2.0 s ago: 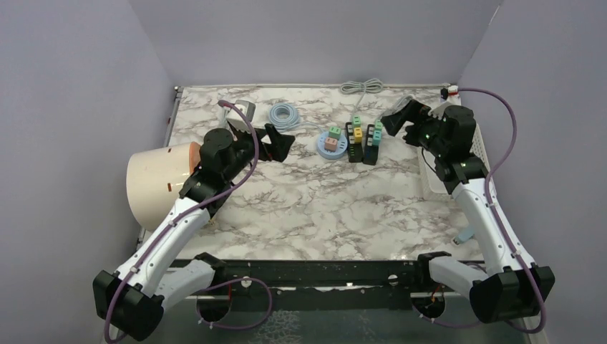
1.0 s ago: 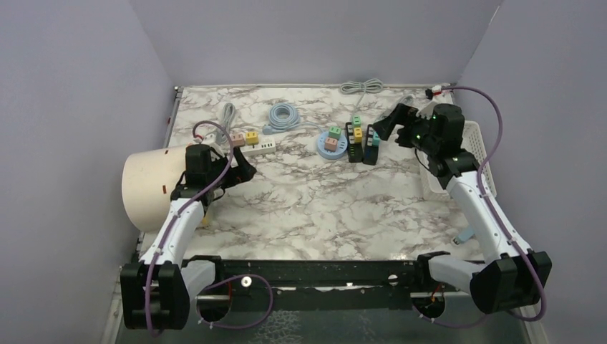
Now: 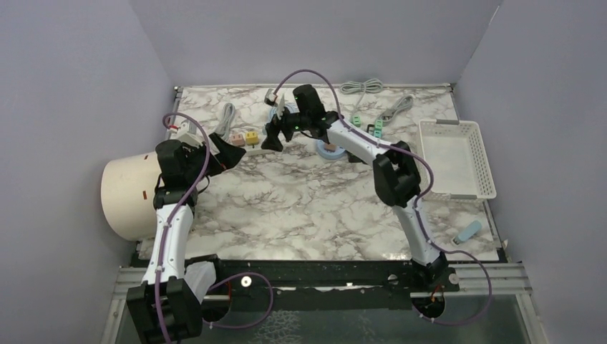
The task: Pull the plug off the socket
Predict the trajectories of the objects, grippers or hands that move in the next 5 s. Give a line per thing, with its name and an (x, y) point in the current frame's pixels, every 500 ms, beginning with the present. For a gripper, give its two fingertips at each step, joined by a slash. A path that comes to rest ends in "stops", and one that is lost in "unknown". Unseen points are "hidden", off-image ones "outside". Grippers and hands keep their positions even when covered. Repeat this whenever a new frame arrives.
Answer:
white power strip: (250, 149) (250, 149) (251, 149) (256, 149) (263, 148) (272, 147) (273, 148) (272, 133) (271, 136) (276, 137) (281, 138)
yellow plug: (251, 138) (251, 138) (252, 137) (257, 136) (265, 134) (278, 127) (292, 107) (308, 186) (312, 208) stops
pink plug: (237, 140) hidden (238, 139) (242, 136) (251, 132) (263, 128) (267, 129) (267, 115) (267, 118) (271, 118) (277, 118)
robot's left gripper: (226, 157)/(245, 149) (228, 148)/(246, 143) (230, 152)/(247, 146) (236, 171)/(249, 157) (252, 154)/(262, 141) (265, 139)/(266, 135) (265, 143)/(268, 139) (260, 123)/(265, 120) (261, 129)/(266, 126) (265, 129)/(270, 126) (270, 128)/(274, 126)
robot's right gripper: (263, 146)/(271, 128) (254, 145)/(254, 124) (249, 156)/(249, 143) (252, 149)/(253, 143) (262, 137)/(264, 131) (273, 138)/(275, 133) (284, 106)/(287, 99) (307, 203)/(310, 201) (303, 205)/(316, 206) (296, 152)/(311, 139) (281, 143)/(289, 125)

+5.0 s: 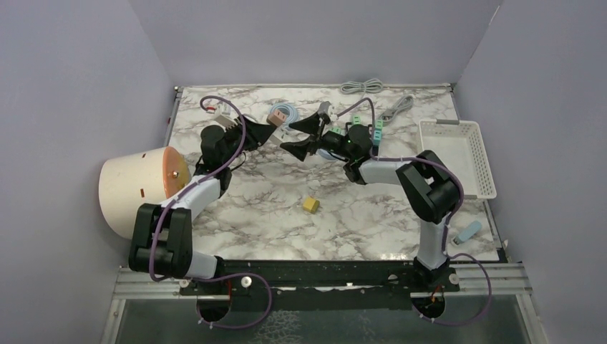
white power strip: (281, 138) (284, 141) (285, 140) (279, 139) (266, 123) (247, 110) (234, 103) (222, 96) stops
pink plug: (277, 118) (280, 119) (280, 118) (300, 93) (322, 117) (331, 161) (334, 192) (337, 217) stops
robot's left gripper: (269, 128)/(274, 126) (272, 129)/(277, 127) (272, 130)/(276, 128) (269, 132)/(273, 129) (256, 115)/(261, 111) (230, 91)/(235, 87) (217, 89)/(221, 84) (205, 97)/(218, 83) (193, 81)/(211, 68) (223, 84)/(245, 76) (265, 122)/(285, 117)
robot's right gripper: (281, 143)/(289, 125) (276, 129)/(280, 111) (274, 118)/(276, 113) (297, 92)/(301, 86) (319, 114)/(322, 108) (332, 196)/(335, 193) (329, 215)/(332, 213) (319, 169)/(335, 159) (321, 129)/(337, 122) (331, 133)/(343, 127) (329, 134)/(332, 132)

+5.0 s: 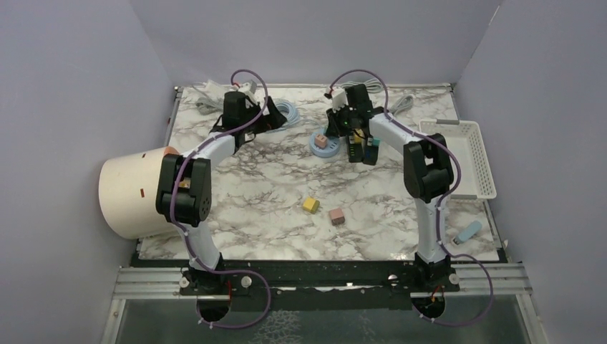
round blue socket: (324, 143) (318, 146) (313, 145) (311, 142) (307, 128) (306, 125) (312, 112) (293, 108) (267, 105) (269, 110) (272, 113)
green plug: (330, 132) (324, 134) (321, 137) (320, 134) (318, 121) (318, 120) (326, 109) (304, 137) (273, 174) (272, 188) (273, 190)
pink plug: (321, 141) (316, 141) (311, 139) (309, 134) (306, 118) (308, 117) (313, 109) (295, 104) (270, 99) (271, 106) (274, 109)
coiled blue cable: (283, 114) (282, 112) (280, 111) (279, 111) (278, 108) (278, 108) (282, 107) (281, 100) (278, 92) (279, 95) (279, 98)
robot's left gripper: (266, 123)/(286, 118) (295, 133)/(310, 127) (300, 131)/(315, 126) (296, 132)/(313, 128) (297, 138)/(313, 131) (310, 133)/(315, 130) (313, 125)/(317, 122) (298, 134)/(302, 130) (265, 115)/(270, 112) (259, 119)/(264, 117) (259, 122)/(264, 120)
robot's right gripper: (329, 134)/(332, 132) (322, 137)/(327, 135) (319, 135)/(324, 134) (318, 131)/(323, 131) (316, 119)/(321, 119) (316, 119)/(321, 119) (326, 109)/(332, 110) (328, 79)/(335, 77) (274, 176)/(276, 173) (273, 200)/(278, 196) (278, 138)/(288, 133)

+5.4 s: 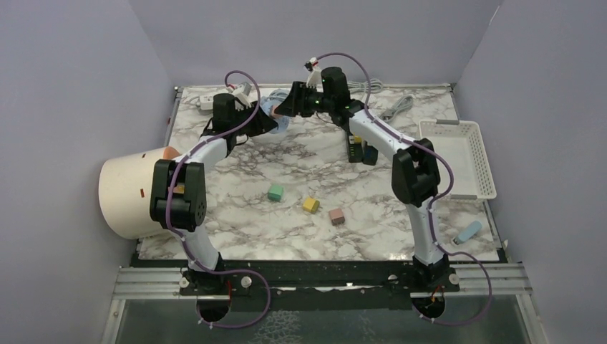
round blue socket: (274, 115) (266, 113) (257, 110) (240, 105) (228, 103) (226, 103) (234, 116) (238, 124) stops
pink plug: (276, 111) (284, 108) (293, 106) (305, 99) (350, 181) (359, 212) (355, 207) stops
black power strip: (354, 143) (354, 143) (354, 143) (354, 143) (354, 143) (354, 143) (354, 143) (354, 143) (354, 143) (352, 142) (343, 133)
coiled blue cable: (279, 101) (276, 99) (274, 97) (262, 93) (255, 85) (255, 84) (254, 88) (253, 90) (252, 89) hidden hidden
robot's left gripper: (270, 124)/(276, 123) (275, 124)/(281, 123) (272, 124)/(278, 124) (234, 118)/(241, 115) (226, 107)/(232, 104) (216, 108)/(230, 101) (216, 91)/(237, 86) (258, 75)/(263, 86) (245, 55)/(265, 63) (255, 67)/(275, 75) (316, 119)/(337, 126)
robot's right gripper: (275, 112)/(285, 112) (273, 116)/(280, 117) (277, 117)/(281, 118) (301, 104)/(305, 105) (348, 190)/(353, 191) (356, 216)/(365, 219) (363, 172)/(382, 176) (346, 130)/(363, 130) (349, 129)/(361, 128) (353, 134)/(359, 133) (343, 121)/(350, 121)

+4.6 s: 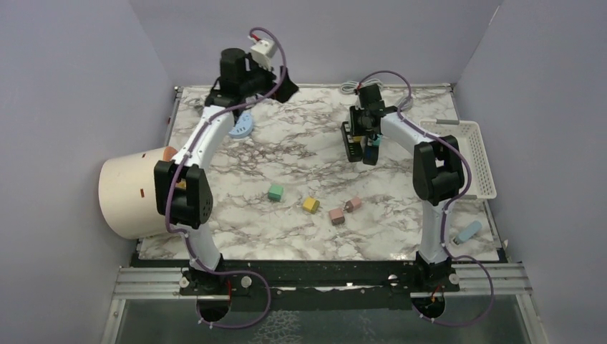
black power strip: (352, 142) (341, 130) (337, 124) (338, 119) (321, 119) (314, 119) (309, 113) (303, 115) stops
yellow plug: (357, 136) (349, 124) (346, 119) (348, 116) (351, 117) (347, 176) (326, 188) (316, 188) stops
green plug: hidden (341, 105) (341, 102) (346, 101) (329, 101) (324, 102) (320, 96) (315, 98) stops
bundled grey cable: (361, 86) (350, 90) (345, 92) (348, 93) (339, 94) (337, 94) (326, 95) (320, 97) (319, 99) (316, 102) (314, 104)
robot's left gripper: (277, 77)/(297, 87) (318, 120)/(338, 126) (324, 130)/(343, 133) (337, 133)/(341, 132) (320, 132)/(325, 131) (312, 132)/(317, 131) (307, 126)/(312, 125) (302, 129)/(308, 128) (298, 130)/(304, 129) (301, 136)/(306, 136) (300, 134)/(306, 133)
robot's right gripper: (352, 134)/(358, 133) (342, 118)/(348, 118) (339, 115)/(345, 115) (342, 114)/(348, 114) (346, 109)/(352, 108) (343, 189)/(347, 189) (317, 185)/(321, 185) (307, 185)/(311, 185) (307, 162)/(320, 158) (307, 106)/(324, 102) (309, 102)/(313, 102)

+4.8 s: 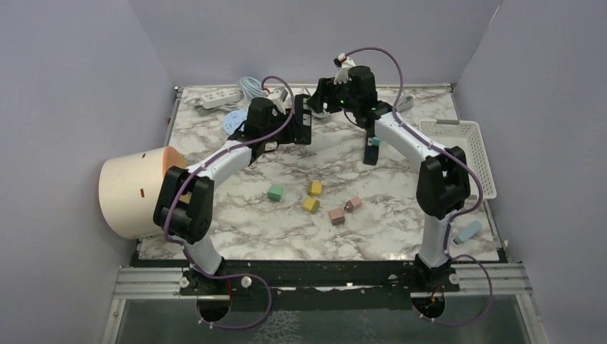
black power strip: (303, 120) (302, 118) (299, 114) (268, 106) (260, 110) (253, 114) stops
green plug: (314, 102) (312, 102) (318, 101) (318, 105) (294, 139) (269, 173) (265, 183) stops
bundled grey cable: (315, 104) (313, 105) (311, 106) (298, 104) (295, 101) (292, 98) stops
robot's left gripper: (301, 133)/(307, 133) (299, 132)/(305, 132) (295, 128)/(301, 127) (268, 120)/(273, 118) (250, 108)/(263, 104) (231, 100)/(252, 94) (223, 90)/(246, 83) (226, 94)/(248, 88) (227, 96)/(249, 90) (231, 94)/(253, 91) (231, 90)/(253, 88)
robot's right gripper: (307, 103)/(322, 100) (308, 101)/(313, 100) (315, 99)/(320, 98) (314, 104)/(318, 103) (270, 168)/(274, 166) (255, 183)/(258, 181) (258, 181)/(265, 175) (324, 121)/(337, 117) (360, 127)/(376, 126) (372, 133)/(388, 133) (372, 141)/(382, 141)

